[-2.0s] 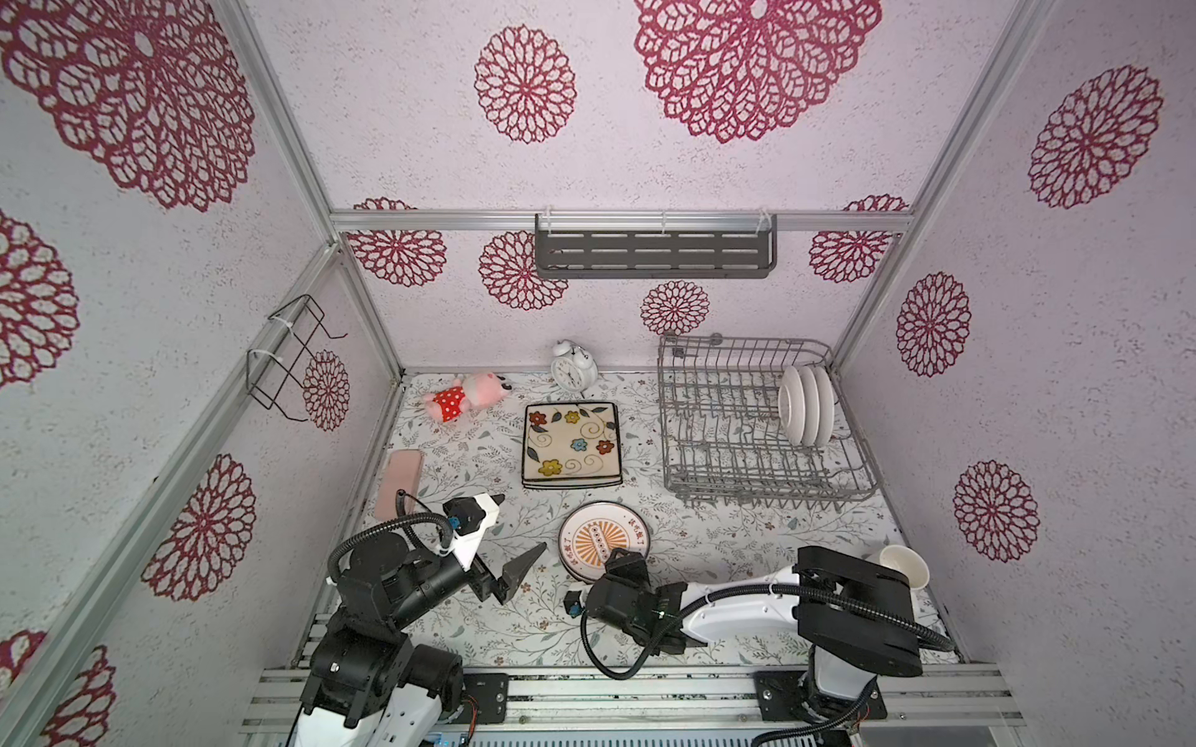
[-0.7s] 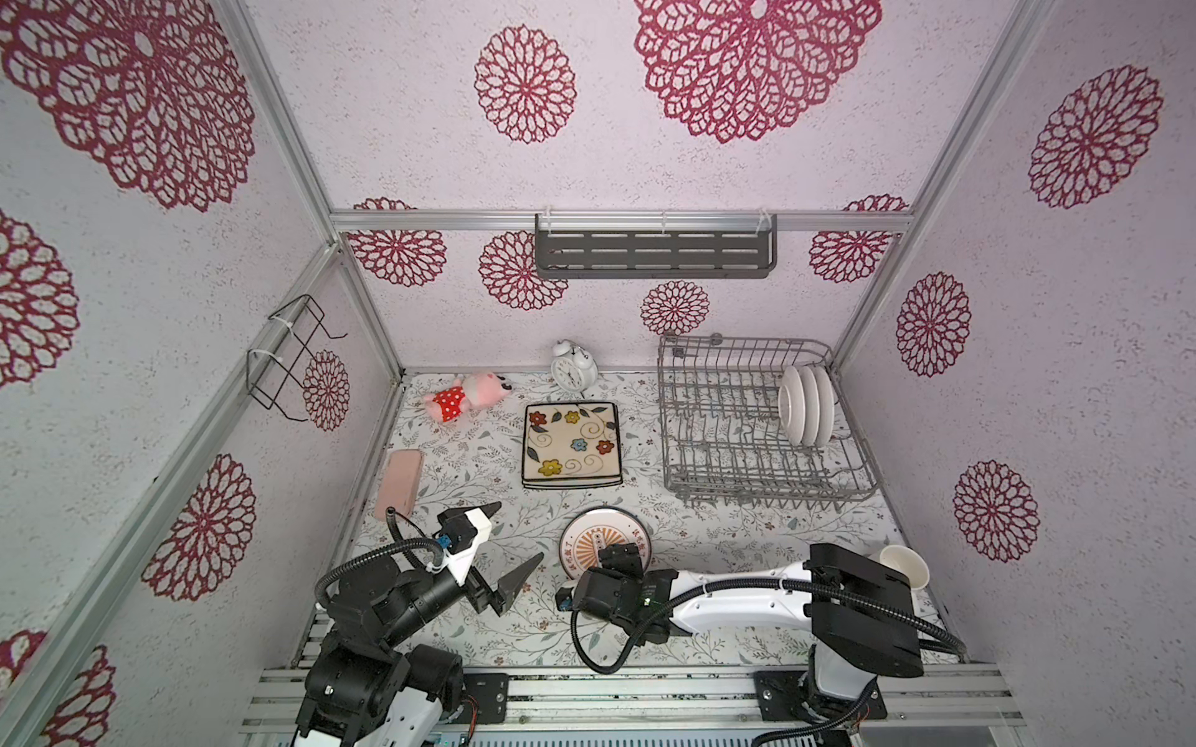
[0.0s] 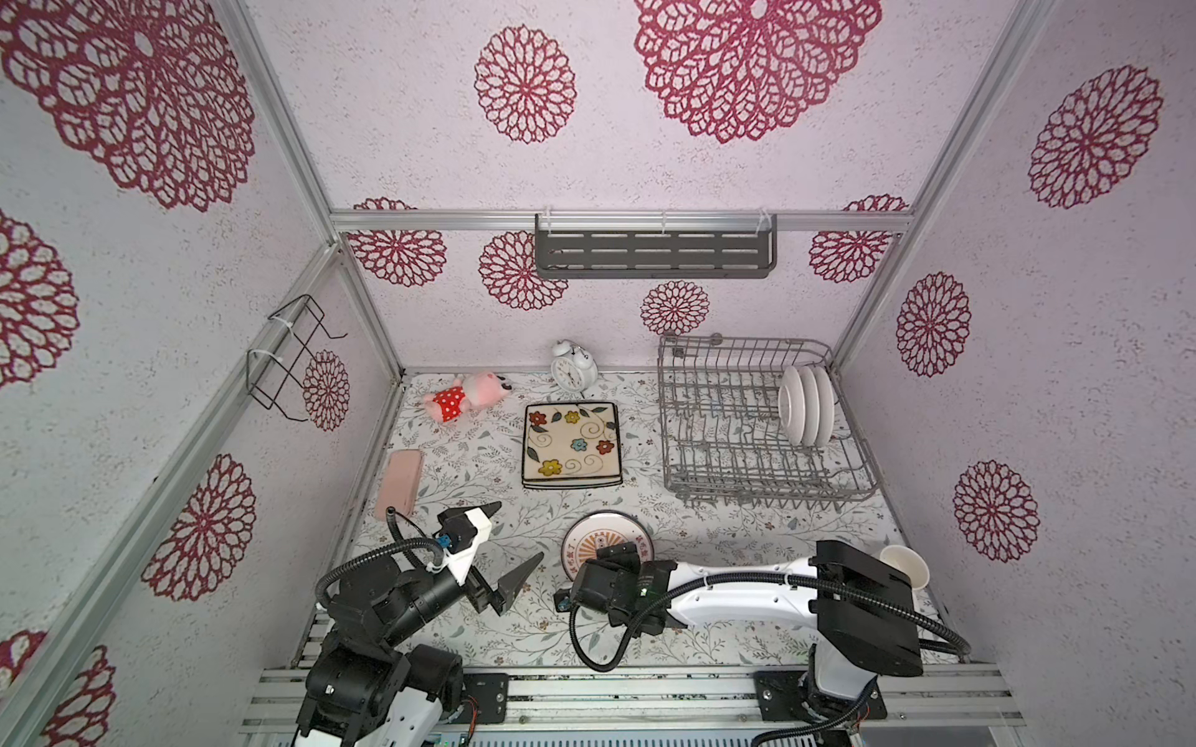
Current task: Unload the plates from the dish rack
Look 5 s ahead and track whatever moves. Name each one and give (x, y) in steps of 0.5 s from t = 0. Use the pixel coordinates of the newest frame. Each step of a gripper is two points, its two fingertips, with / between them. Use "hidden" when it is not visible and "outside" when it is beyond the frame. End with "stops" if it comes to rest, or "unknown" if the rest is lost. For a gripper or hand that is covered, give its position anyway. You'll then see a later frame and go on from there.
robot's left gripper: (503, 505)/(543, 554) (504, 506)/(543, 554) (504, 506)/(543, 554) (514, 492)/(552, 537) (525, 474)/(561, 517) stops
robot's right gripper: (620, 594)/(612, 551) (621, 598)/(611, 553) (627, 592)/(620, 546) (718, 420)/(768, 399) (773, 408)/(800, 410) (779, 401)/(804, 403) (782, 405)/(808, 406) (781, 411)/(805, 411) (785, 413)/(801, 412) (786, 413)/(794, 412) (783, 415)/(789, 414)

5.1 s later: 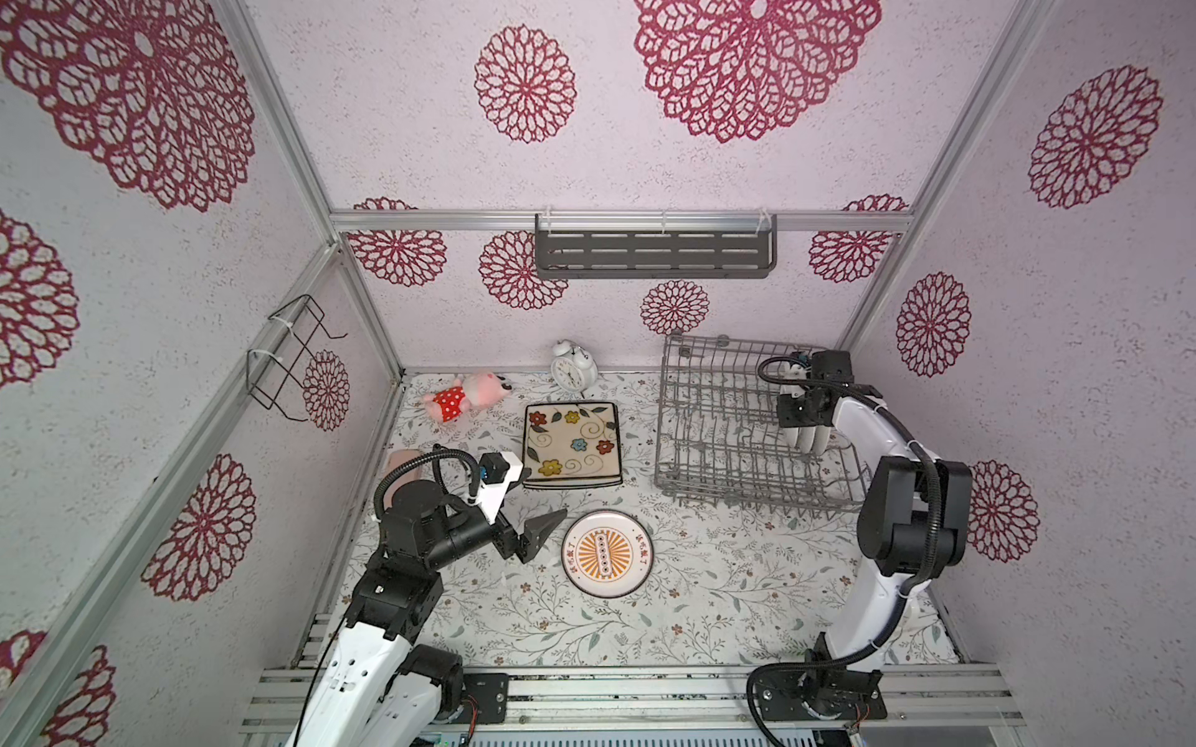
white plate with green rim: (790, 403) (798, 370) (717, 397) (643, 441) (616, 493) (608, 526) (607, 541) stops
robot's right gripper: (784, 412)/(789, 411) (788, 375)/(793, 374) (715, 392)/(719, 388) (656, 469)/(658, 464) (634, 513)/(634, 508) (623, 554)/(622, 549) (623, 559)/(622, 554) (624, 567)/(622, 559) (624, 577)/(618, 556) (623, 585)/(615, 557) (627, 589)/(620, 555)

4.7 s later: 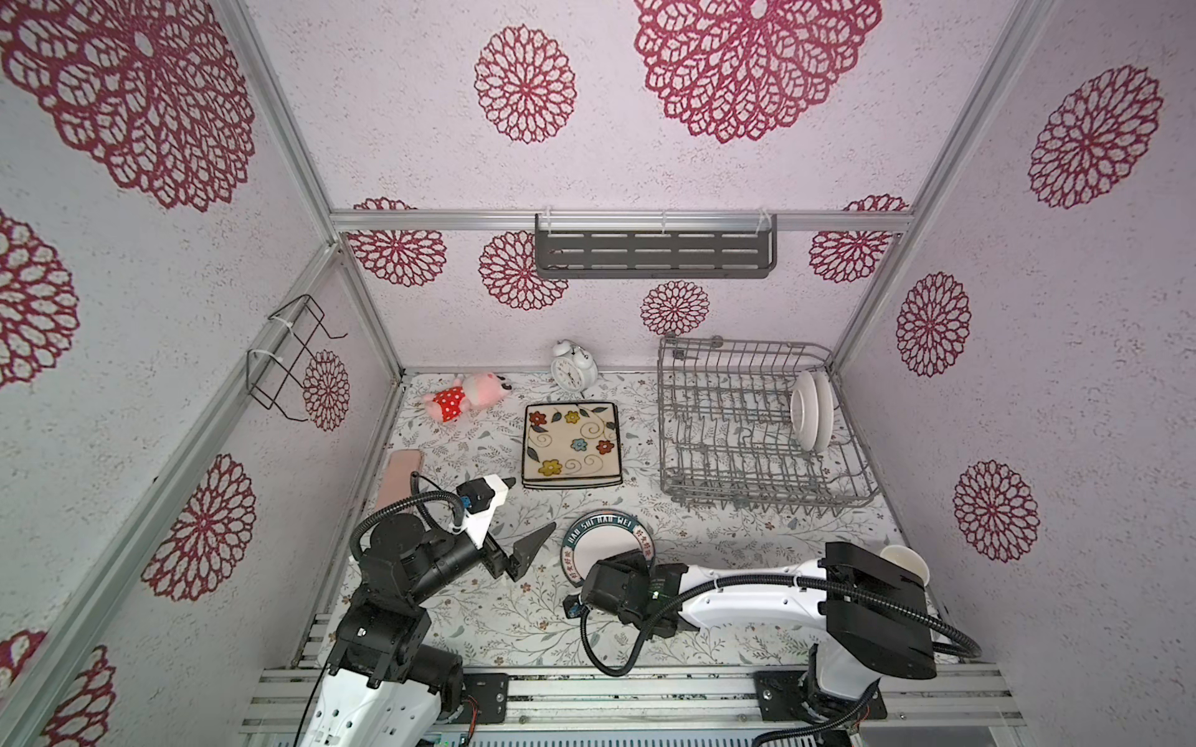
robot's right gripper: (627, 588)/(619, 557) (629, 589)/(621, 555) (634, 590)/(626, 555) (635, 591)/(627, 554) (637, 592)/(629, 554) (701, 456)/(746, 421) (786, 406)/(822, 405) (810, 394)/(841, 396) (803, 395)/(830, 396) (797, 400)/(823, 402) (792, 407)/(814, 407)

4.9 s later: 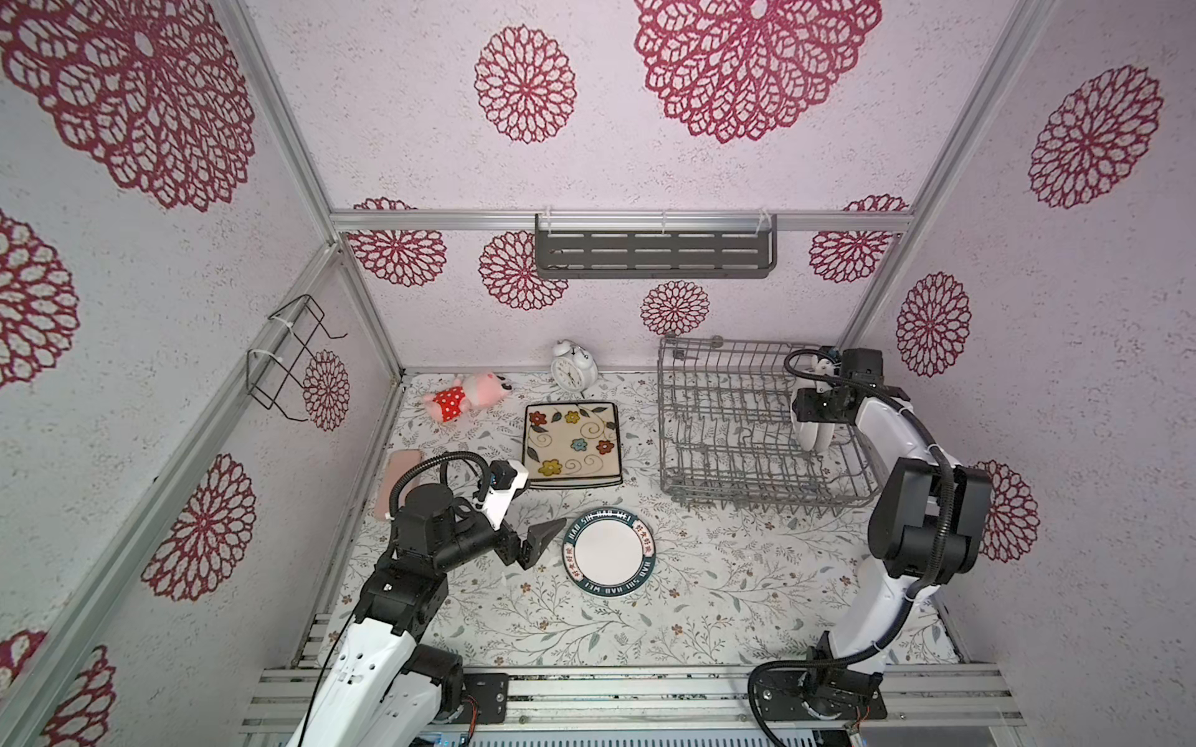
white plate with green rim: (805, 411) (805, 411) (804, 409) (804, 409) (795, 398) (744, 394) (664, 422) (638, 470) (612, 518) (604, 541) (605, 546)
robot's right gripper: (794, 406)/(817, 407) (792, 410)/(809, 410) (799, 410)/(807, 410) (795, 410)/(800, 410) (792, 400)/(797, 400) (734, 396)/(738, 394) (663, 458)/(666, 453) (620, 525)/(620, 519) (612, 550)/(611, 546) (613, 557)/(611, 553) (615, 562)/(613, 557)

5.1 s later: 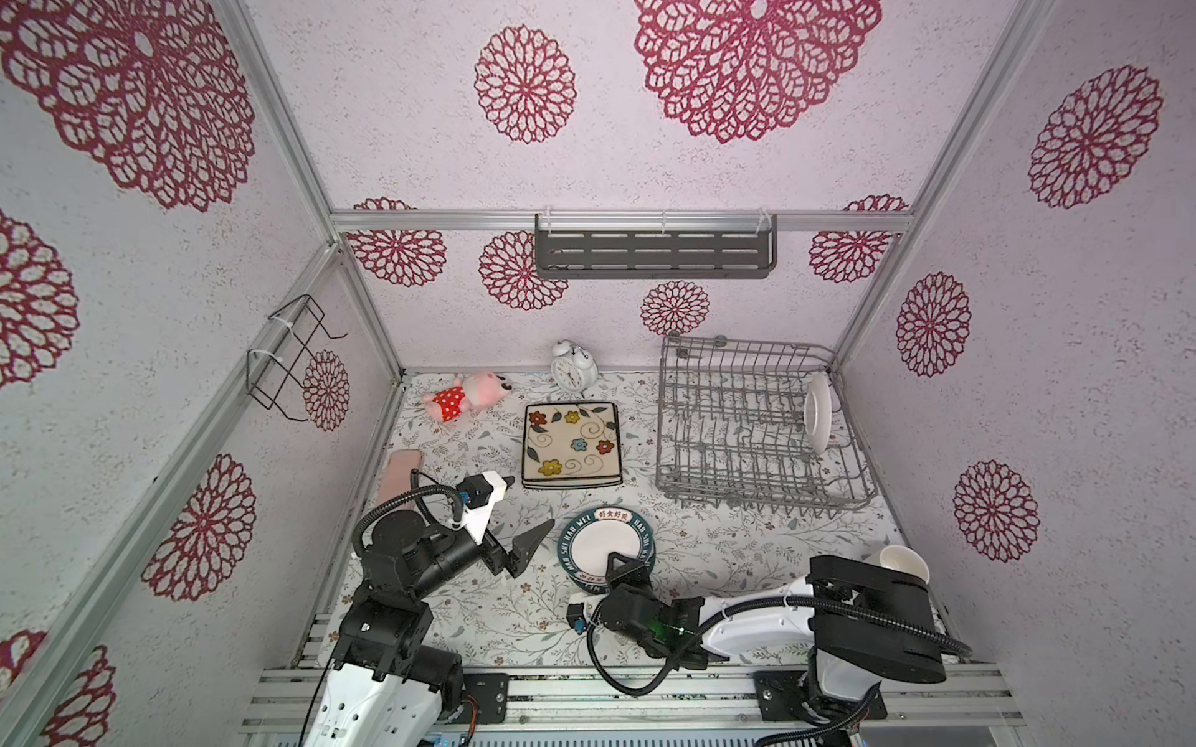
robot's right gripper: (615, 564)/(613, 554) (621, 571)/(614, 549) (614, 581)/(607, 548) (623, 588)/(614, 551) (626, 590)/(617, 551) (631, 589)/(620, 548) (637, 592)/(625, 550) (644, 576)/(641, 525) (743, 421)/(790, 401) (800, 403)/(841, 406) (817, 412)/(855, 419)

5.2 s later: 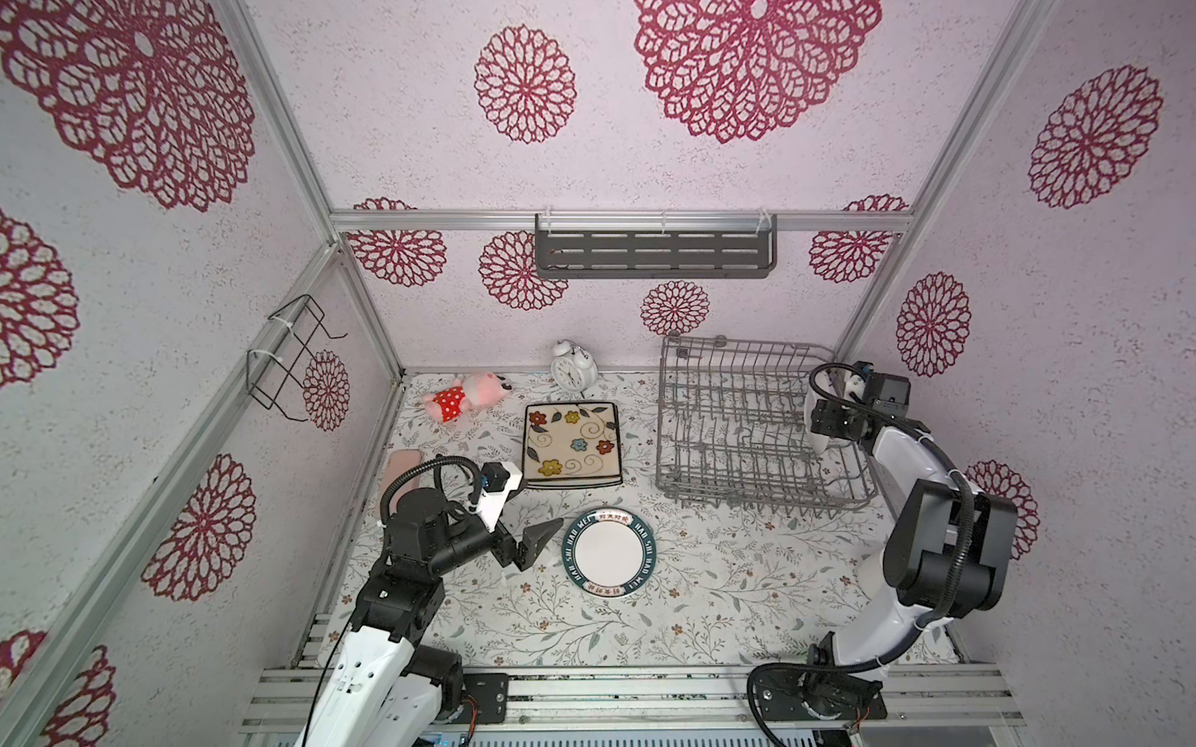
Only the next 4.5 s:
white plate with green rim: (819, 413) (819, 413) (819, 413) (817, 413) (817, 413) (817, 407) (776, 381) (686, 403) (635, 443) (619, 478)
robot's right gripper: (815, 414)/(851, 421) (811, 412)/(842, 417) (811, 410)/(833, 412) (812, 410)/(822, 411) (809, 411)/(815, 411) (809, 410)/(814, 410) (785, 372)/(791, 372) (677, 407)/(681, 402) (634, 487)/(637, 481) (621, 505)/(622, 499)

